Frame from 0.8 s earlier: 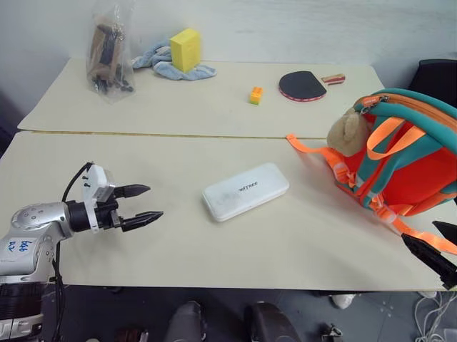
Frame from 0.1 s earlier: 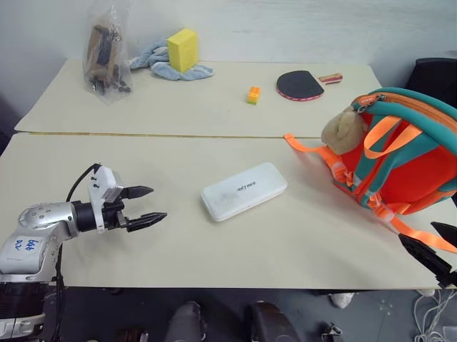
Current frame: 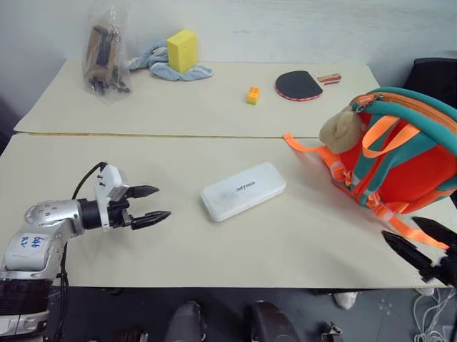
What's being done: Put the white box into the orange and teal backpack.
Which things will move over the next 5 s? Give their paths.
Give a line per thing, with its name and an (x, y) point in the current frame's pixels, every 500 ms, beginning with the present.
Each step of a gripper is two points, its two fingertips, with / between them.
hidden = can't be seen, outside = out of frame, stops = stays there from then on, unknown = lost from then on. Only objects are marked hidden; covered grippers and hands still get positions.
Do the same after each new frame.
white box: (245, 191) (245, 191) (240, 196) (235, 201) (231, 205) (232, 205) (237, 205) (241, 204) (252, 179) (248, 152) (234, 134)
left gripper: (171, 212)/(159, 189) (194, 202)/(193, 199) (193, 199)/(191, 197) (191, 196)/(190, 194) (187, 195)/(185, 194) (188, 197)/(183, 199) (209, 201)/(204, 205) (226, 204)/(221, 208) (233, 184)/(229, 188) (229, 163)/(226, 167) (220, 146)/(218, 151)
right gripper: (381, 231)/(411, 217) (310, 202)/(312, 199) (297, 207)/(299, 205) (284, 213)/(286, 210) (281, 213)/(282, 211) (289, 210)/(291, 208) (286, 215)/(288, 213) (284, 221)/(286, 218) (333, 231)/(353, 222) (362, 191)/(393, 189) (348, 158)/(370, 162)

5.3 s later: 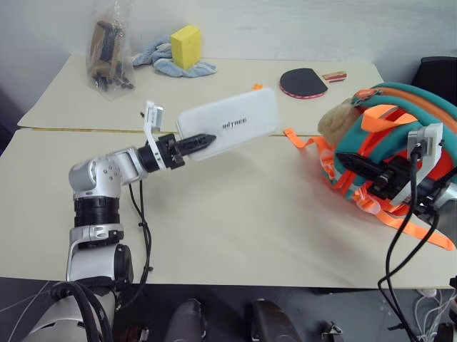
white box: (228, 124) (252, 100) (267, 117) (278, 129) hidden hidden hidden hidden hidden hidden hidden
orange and teal backpack: (395, 146) (368, 175) (370, 182) (374, 183) (372, 187) (370, 188) (372, 191) (370, 190) (364, 183) (360, 177) (366, 180)
beige plush keychain: (339, 125) (294, 170) (310, 181) (315, 184) (307, 189) (299, 181) (305, 181) (305, 174) (275, 175) (252, 196) (259, 199)
left gripper: (216, 137)/(214, 141) (225, 119)/(222, 123) (236, 132)/(235, 131) (257, 144)/(258, 138) (305, 168)/(308, 161) (289, 178)/(303, 142) (295, 191)/(305, 155) (300, 190)/(305, 167) (266, 185)/(270, 172) (245, 203)/(249, 191) (253, 207)/(256, 193)
right gripper: (336, 154)/(350, 158) (333, 204)/(346, 202) (351, 216)/(361, 213) (356, 219)/(366, 216) (341, 218)/(352, 216) (334, 221)/(346, 220) (330, 222)/(343, 221) (329, 222)/(342, 220) (339, 212)/(350, 212) (349, 205)/(358, 205) (348, 212)/(358, 212)

